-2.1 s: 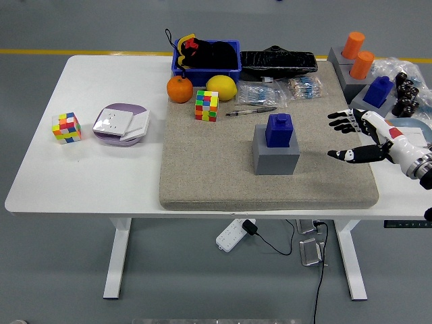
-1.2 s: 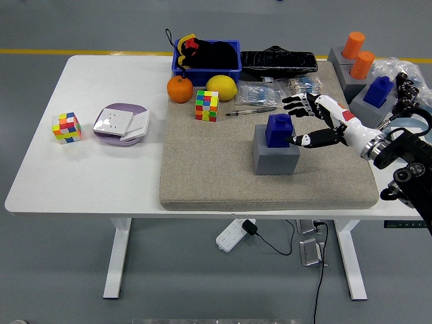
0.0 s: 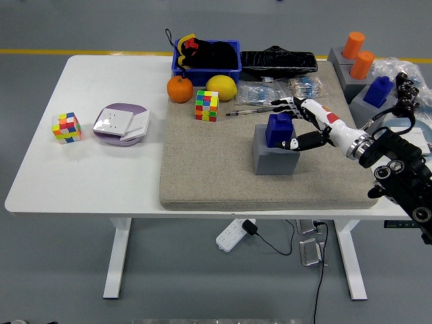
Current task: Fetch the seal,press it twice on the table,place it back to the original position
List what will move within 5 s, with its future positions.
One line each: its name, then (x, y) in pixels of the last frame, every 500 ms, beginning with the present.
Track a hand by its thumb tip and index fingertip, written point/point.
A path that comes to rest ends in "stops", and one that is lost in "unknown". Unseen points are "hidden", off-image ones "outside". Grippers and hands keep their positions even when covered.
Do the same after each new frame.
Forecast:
blue square seal: (279, 130) (279, 132) (279, 130) (283, 117) (313, 112) (343, 138) (337, 153) (334, 145) (299, 107) (281, 122) (278, 128)
white and black robot hand: (276, 144)/(271, 103) (275, 142)/(270, 113) (275, 139)/(270, 112) (279, 126)/(275, 97) (310, 121)/(306, 91) (340, 145)/(338, 118) (333, 160)/(332, 134) (330, 152)/(329, 126) (295, 115)/(294, 84) (278, 129)/(274, 101) (275, 135)/(270, 108)

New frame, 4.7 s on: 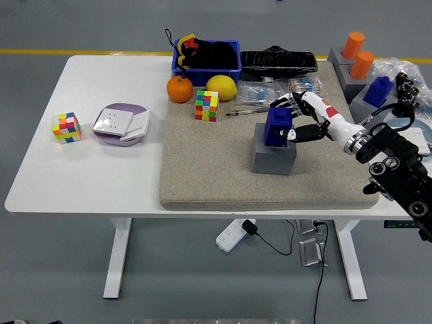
white and black robot hand: (275, 133)/(270, 105) (275, 136)/(270, 109) (272, 138)/(268, 111) (271, 139)/(268, 102) (273, 140)/(274, 94) (301, 139)/(310, 98) (355, 138)/(368, 107) (394, 136)/(414, 114) (405, 136)/(428, 116) (409, 135)/(431, 116) (412, 134)/(431, 116)

